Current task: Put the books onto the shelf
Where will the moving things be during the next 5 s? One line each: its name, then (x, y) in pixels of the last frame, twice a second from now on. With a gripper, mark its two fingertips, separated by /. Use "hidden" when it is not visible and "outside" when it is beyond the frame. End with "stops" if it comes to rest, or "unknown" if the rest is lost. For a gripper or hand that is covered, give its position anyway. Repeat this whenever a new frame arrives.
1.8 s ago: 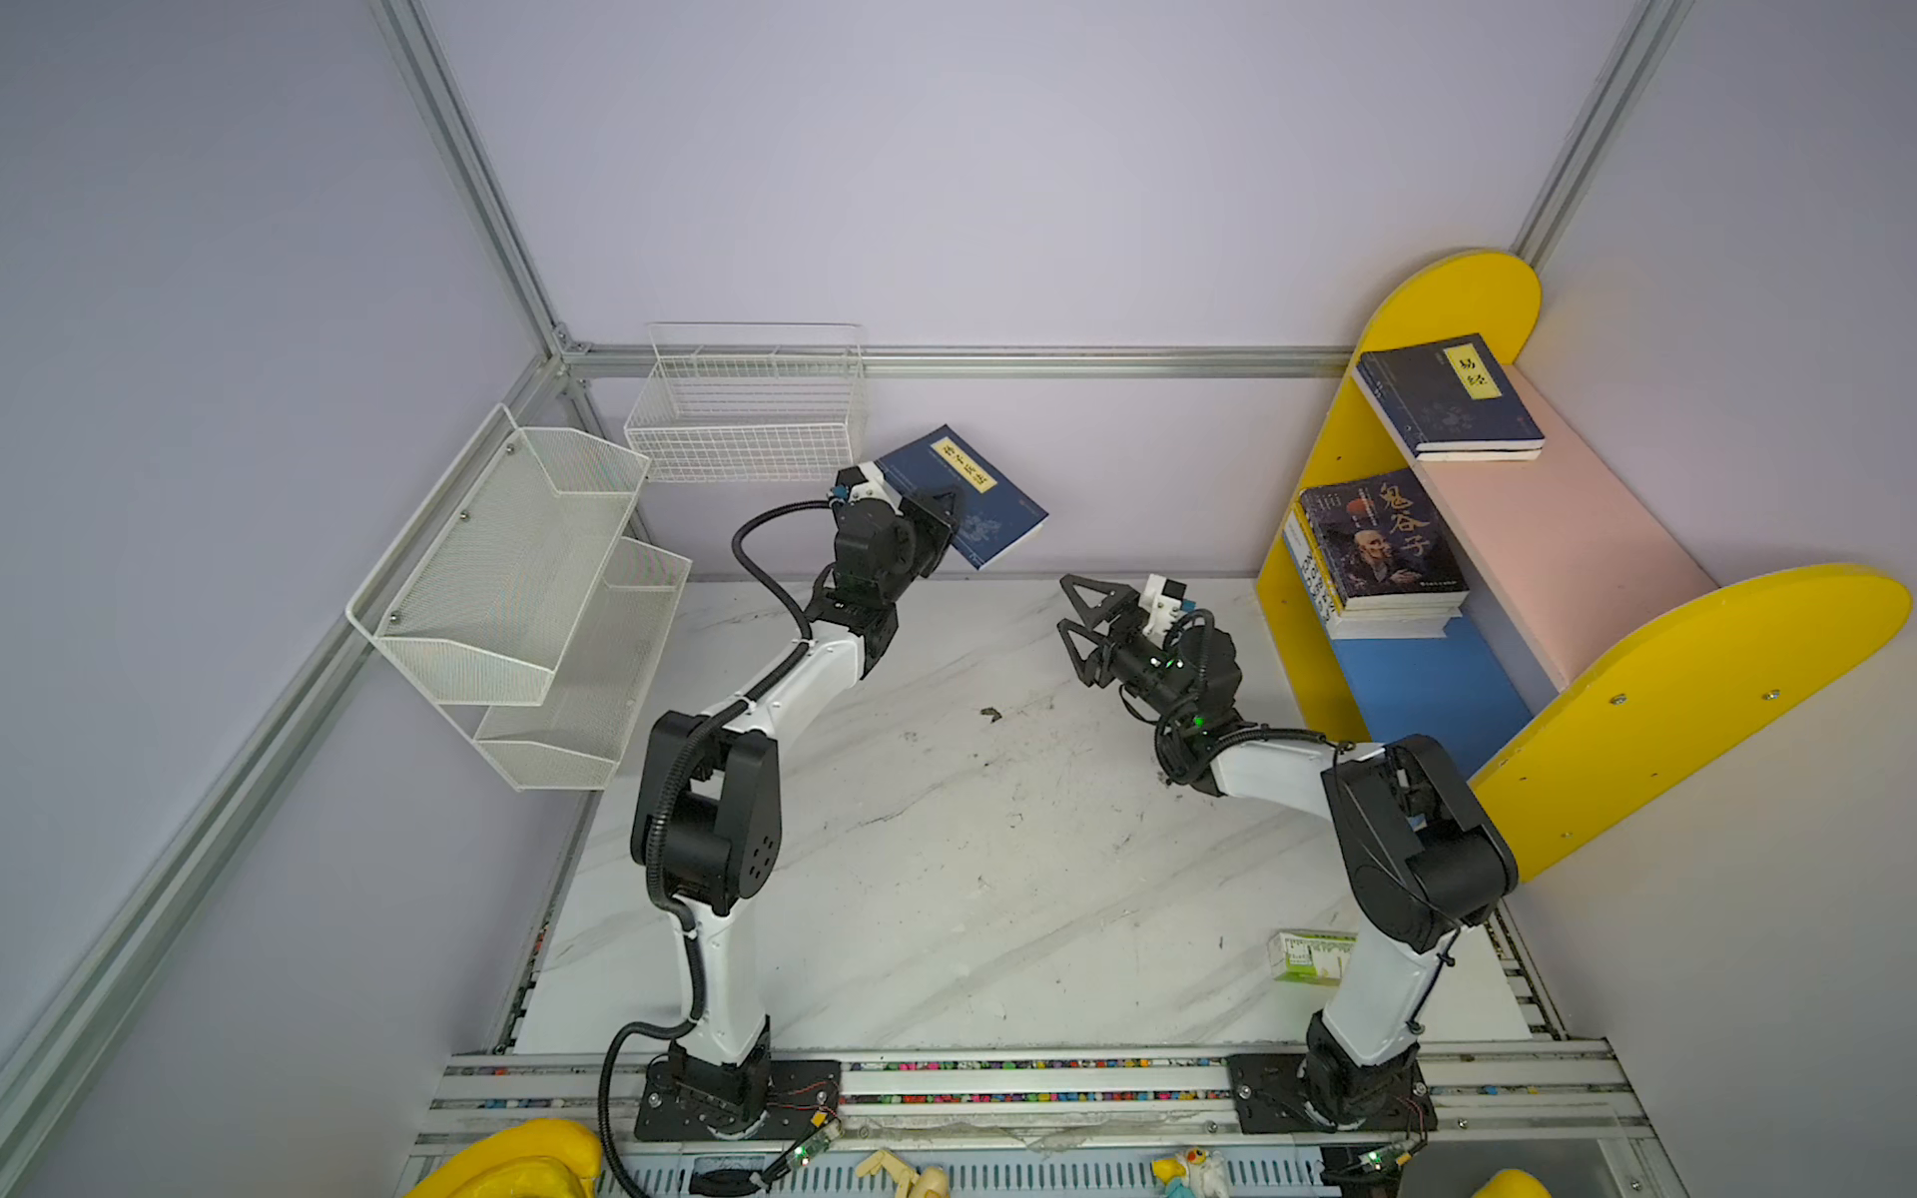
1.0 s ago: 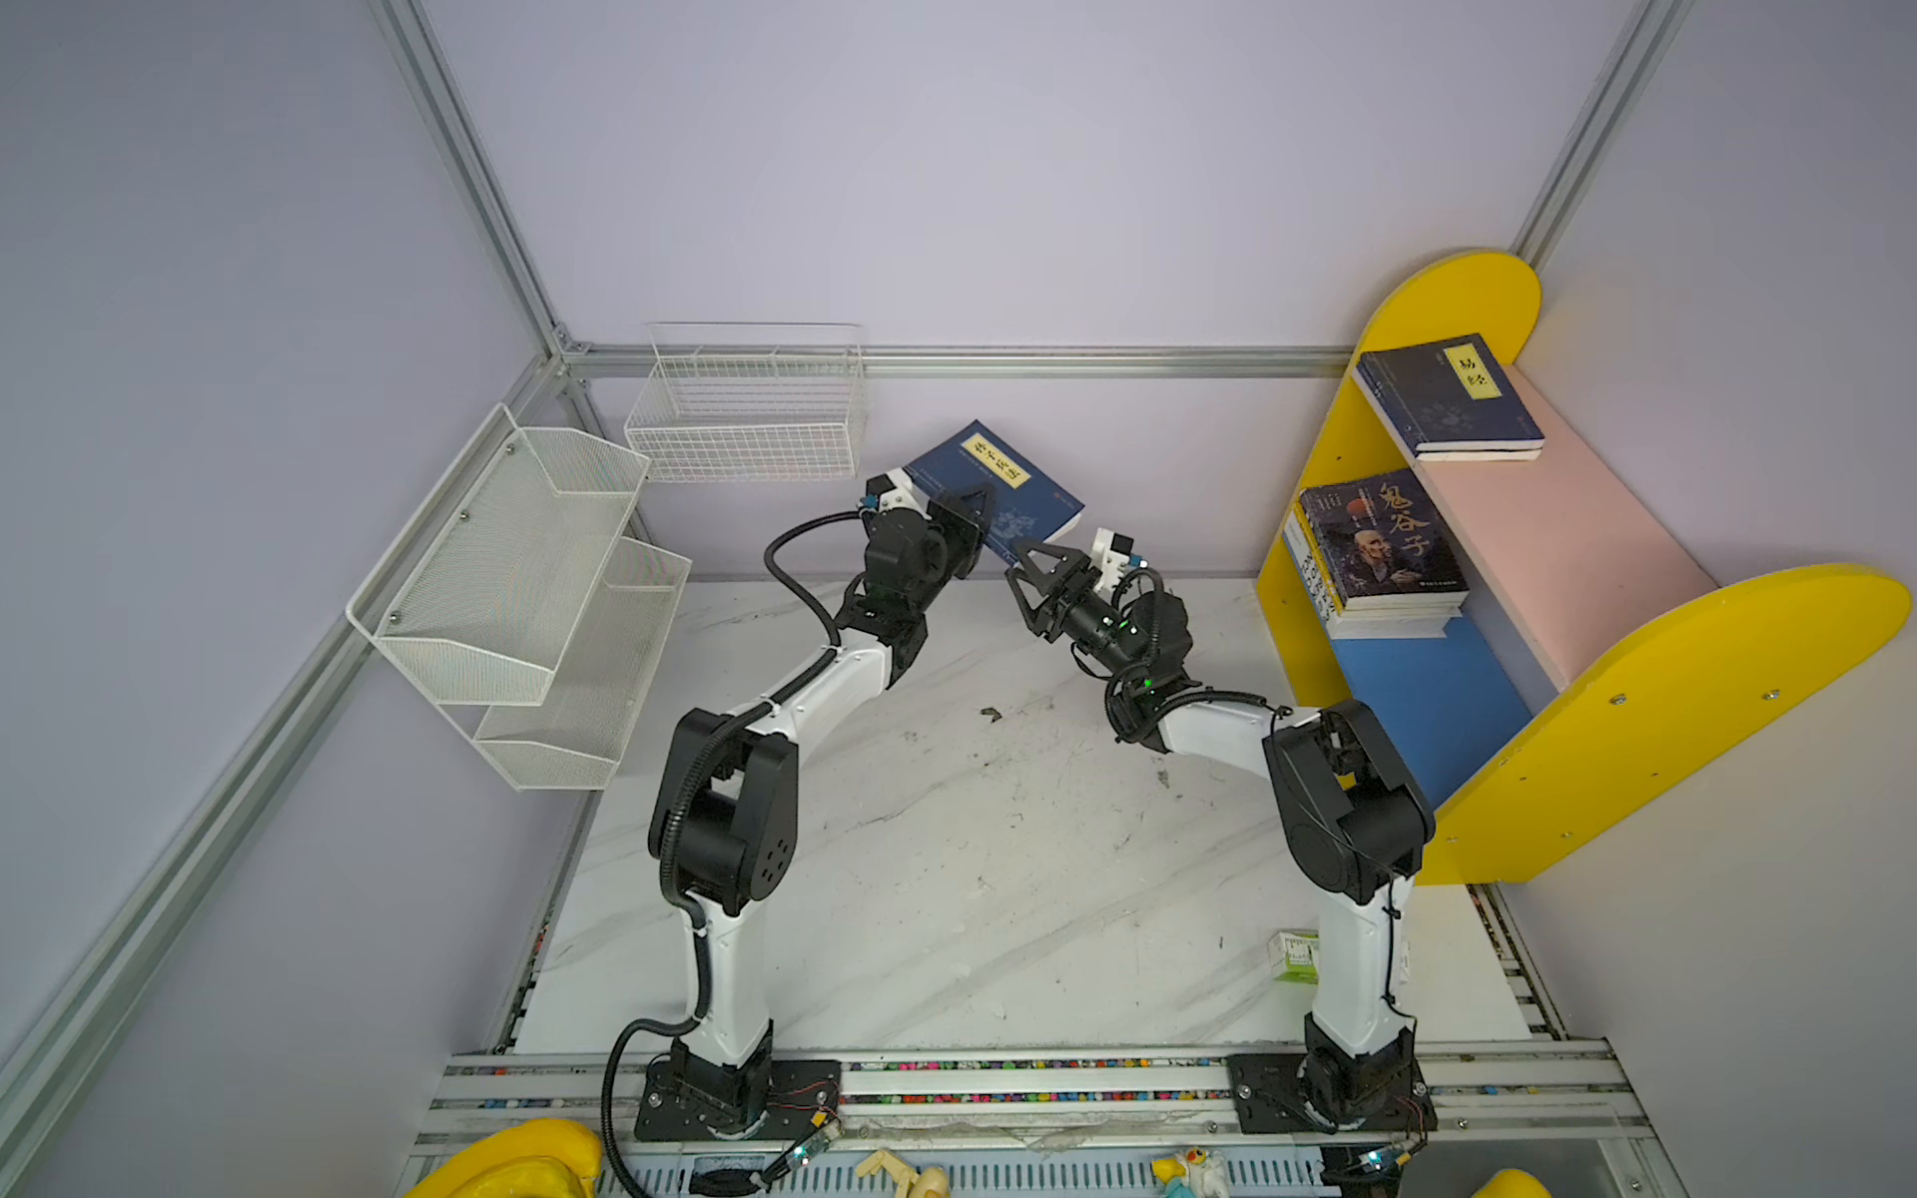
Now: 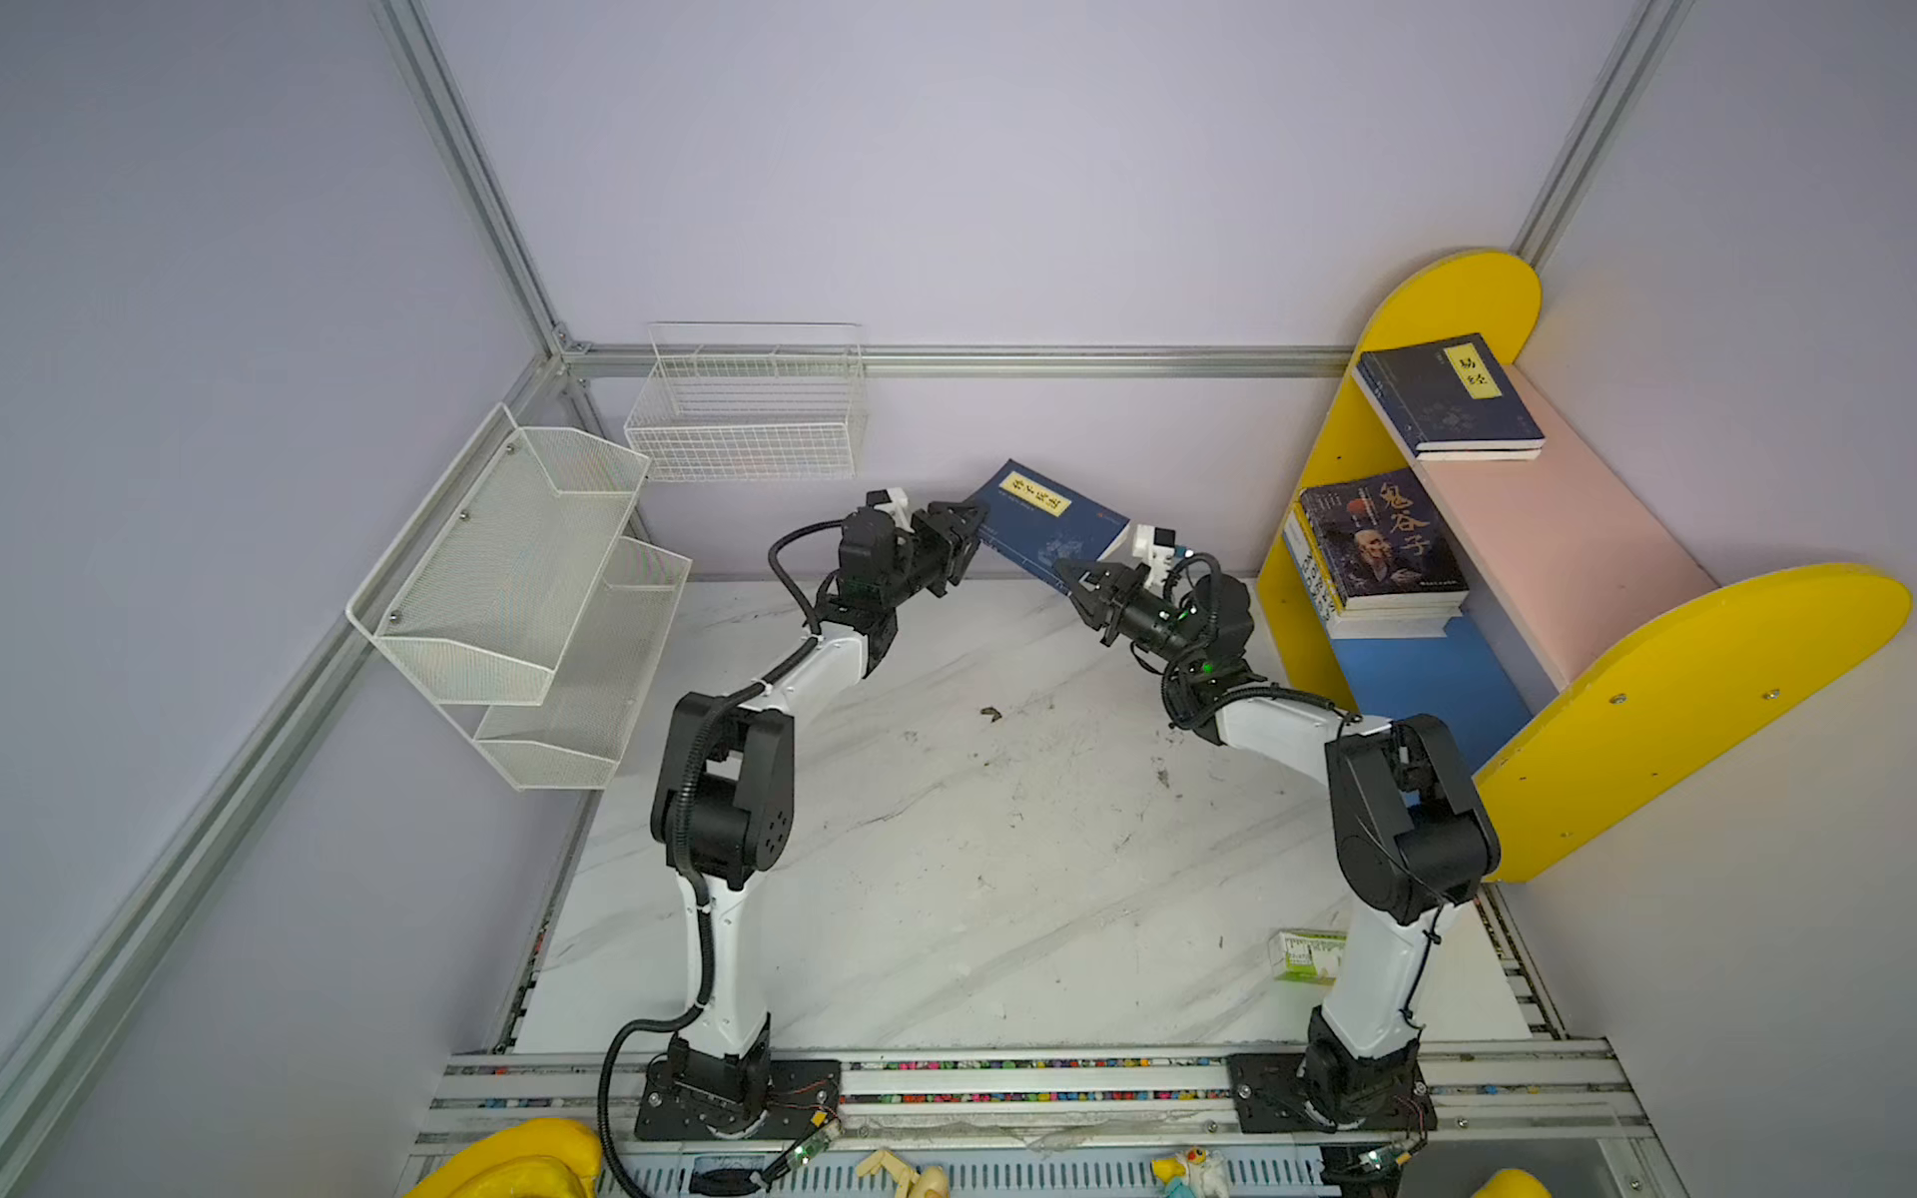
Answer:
blue book with yellow label: (1048, 527) (1036, 545) (1033, 535) (1029, 525) (1141, 500) (1273, 485) (1319, 499) (1365, 513) (1384, 518) stops
robot's left gripper: (981, 535)/(988, 506) (992, 527)/(993, 523) (985, 520)/(986, 515) (982, 506)/(982, 502) (968, 519)/(976, 482) (923, 521)/(928, 481) (923, 527)/(928, 487) (923, 534)/(926, 493) stops
robot's right gripper: (1053, 566)/(1052, 571) (1048, 579)/(1049, 589) (1059, 594)/(1057, 615) (1051, 580)/(1050, 584) (1123, 566)/(1122, 571) (1298, 549)/(1298, 554) (1348, 570)/(1349, 576) (1370, 558)/(1371, 564) (1371, 549)/(1371, 555) stops

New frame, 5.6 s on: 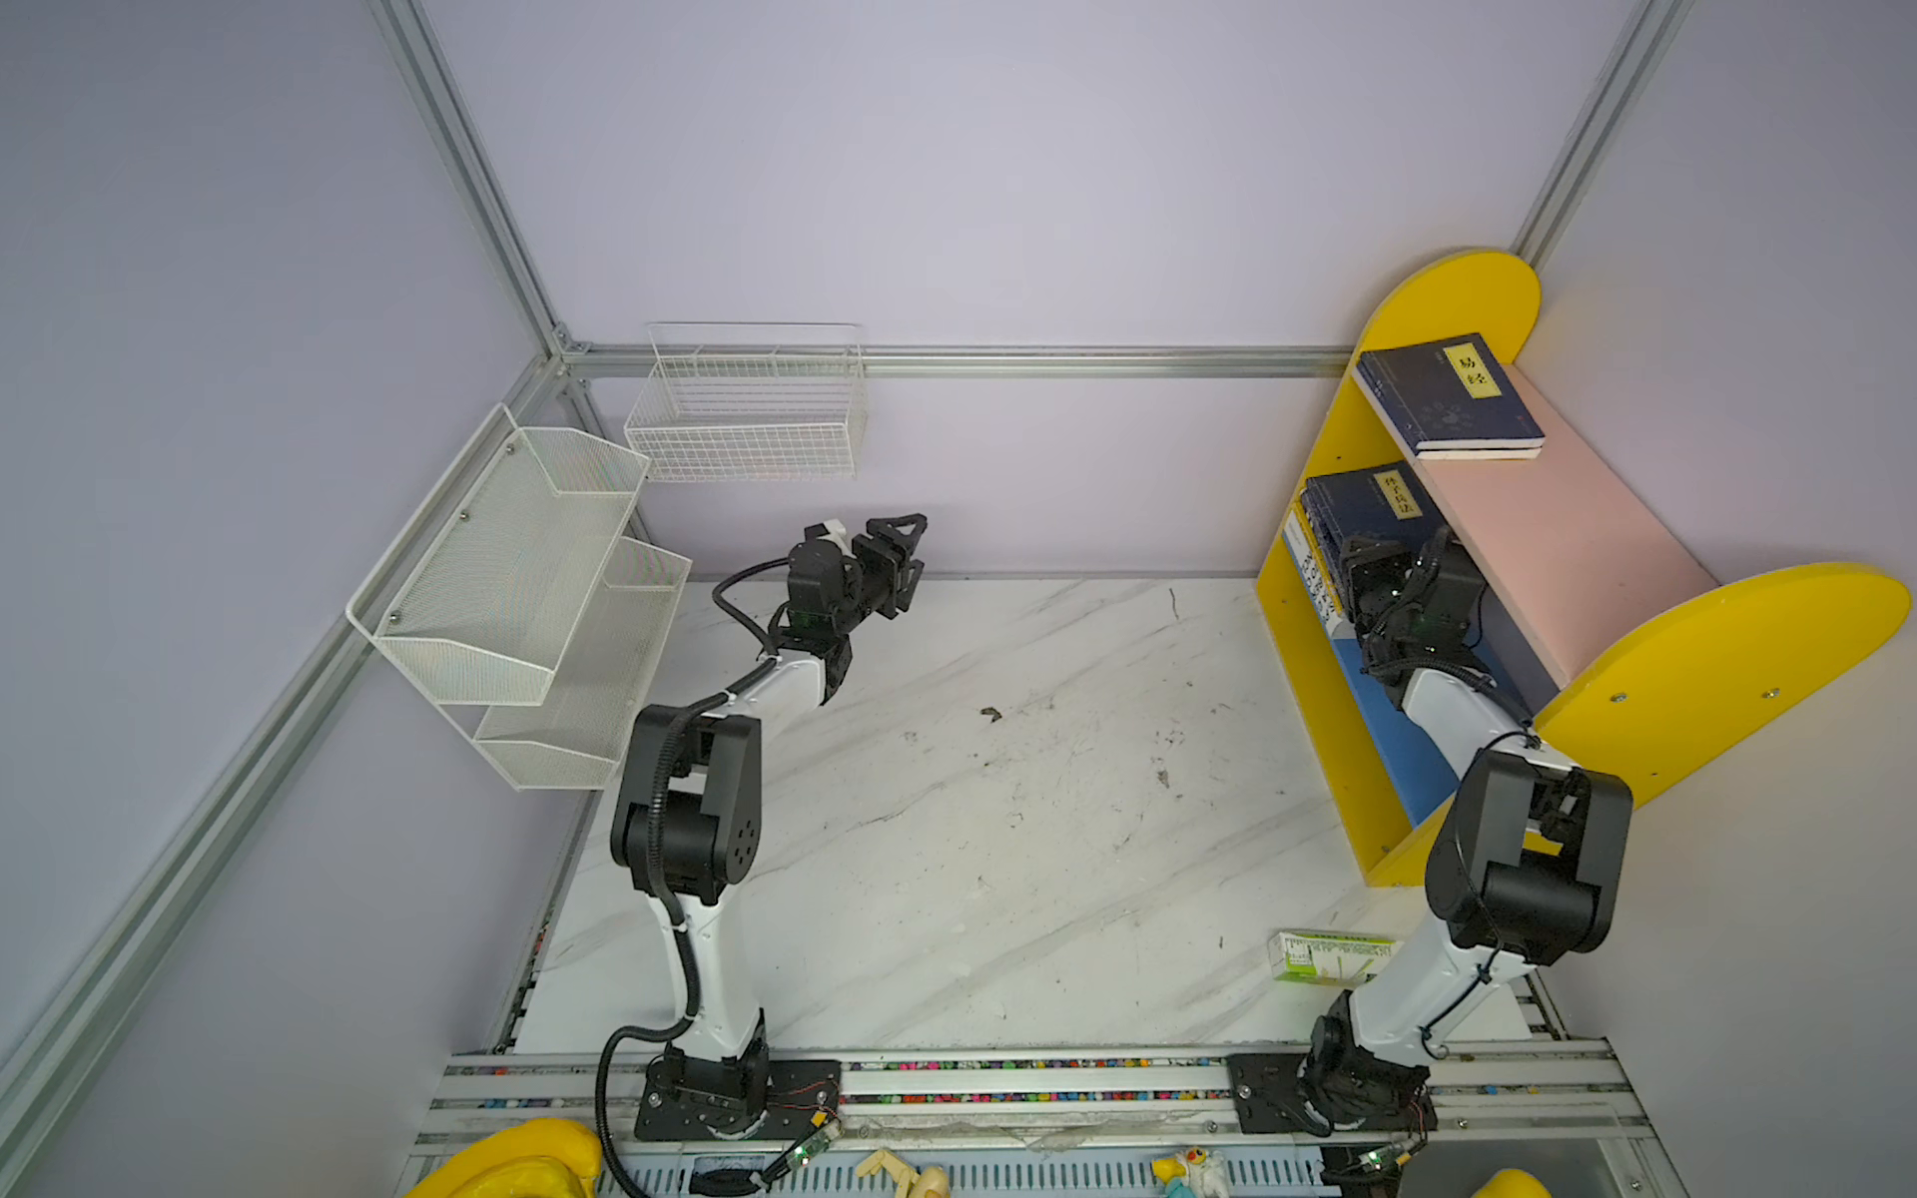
robot's left gripper: (921, 560)/(924, 518) (921, 565)/(924, 523) (922, 574)/(925, 531) (922, 569)/(924, 527) (924, 572)/(929, 527) (863, 669)/(909, 629) (739, 710)/(817, 697) (703, 762)/(778, 745) stops
robot's right gripper: (1353, 538)/(1357, 567) (1353, 536)/(1357, 571) (1354, 539)/(1360, 575) (1375, 545)/(1382, 585) (1394, 549)/(1400, 590) (1290, 631)/(1336, 680) (1310, 700)/(1378, 741) (1293, 705)/(1360, 740) (1268, 687)/(1337, 712) (1234, 679)/(1304, 693) (1219, 683)/(1289, 690)

